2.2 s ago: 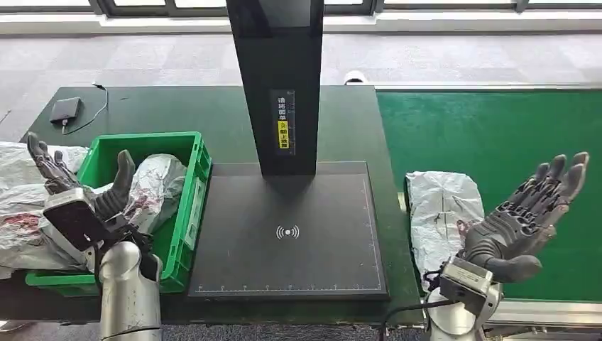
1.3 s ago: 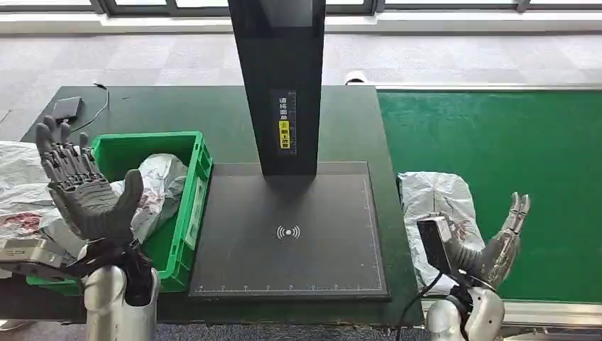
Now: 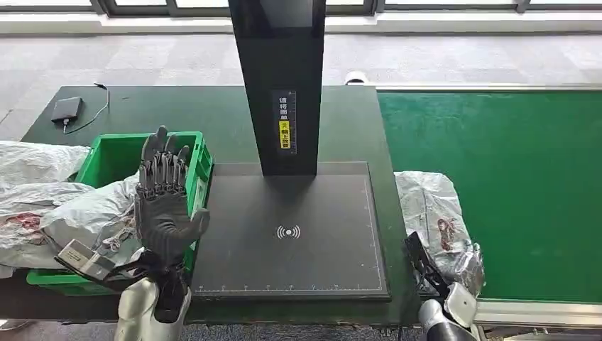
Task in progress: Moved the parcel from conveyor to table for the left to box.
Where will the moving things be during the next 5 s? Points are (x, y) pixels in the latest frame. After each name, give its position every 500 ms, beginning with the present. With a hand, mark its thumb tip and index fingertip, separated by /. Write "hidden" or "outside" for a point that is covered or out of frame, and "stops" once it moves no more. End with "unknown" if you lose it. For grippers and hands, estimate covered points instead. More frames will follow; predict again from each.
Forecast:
white plastic parcel: (434, 229) (432, 228) (430, 227) (429, 227) (428, 227) (429, 222) (423, 174) (382, 151) (317, 186) (289, 214) (303, 229)
left robot hand: (204, 211)/(185, 148) (206, 212)/(187, 147) (207, 213)/(188, 147) (208, 213)/(190, 147) (211, 214)/(192, 148) (215, 218)/(196, 150) (220, 218)/(201, 152) (224, 219)/(206, 155) stops
right robot hand: (442, 262)/(471, 248) (440, 257)/(463, 247) (437, 252)/(454, 247) (436, 251)/(450, 247) (436, 250)/(449, 246) (432, 241)/(448, 237) (445, 213)/(463, 205) (428, 200)/(442, 187) (367, 213)/(376, 196) (334, 224)/(343, 201) (336, 228)/(363, 178)

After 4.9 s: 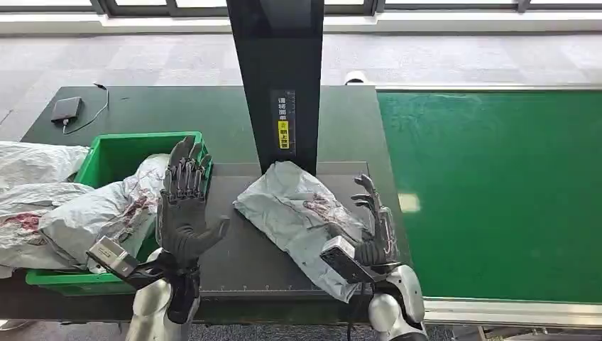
white plastic parcel: (303, 227) (303, 239) (304, 239) (305, 239) (306, 240) (306, 240) (301, 242) (284, 240) (255, 211) (223, 183) (170, 169)
left robot hand: (226, 219)/(209, 156) (229, 217)/(209, 156) (262, 227)/(236, 163) (288, 242)/(289, 191) (301, 247)/(312, 207) (305, 245)/(317, 215) (299, 243)/(310, 223) (282, 231)/(290, 213) (249, 197)/(256, 171) (210, 170)/(215, 135) (165, 157)/(155, 126)
right robot hand: (335, 229)/(357, 180) (340, 226)/(387, 170) (395, 235)/(423, 169) (425, 244)/(486, 169) (432, 240)/(517, 169) (424, 228)/(525, 170) (420, 220)/(531, 170) (428, 220)/(546, 171) (433, 220)/(555, 173) (436, 220)/(559, 173) (439, 220)/(563, 173)

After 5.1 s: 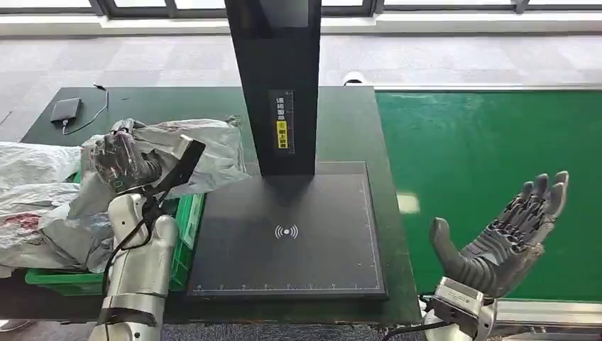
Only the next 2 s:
white plastic parcel: (158, 166) (129, 176) (108, 176) (117, 186) (117, 187)
left robot hand: (155, 154)/(142, 125) (123, 162)/(101, 134) (106, 163)/(76, 130) (142, 174)/(97, 122) (145, 176)/(102, 125)

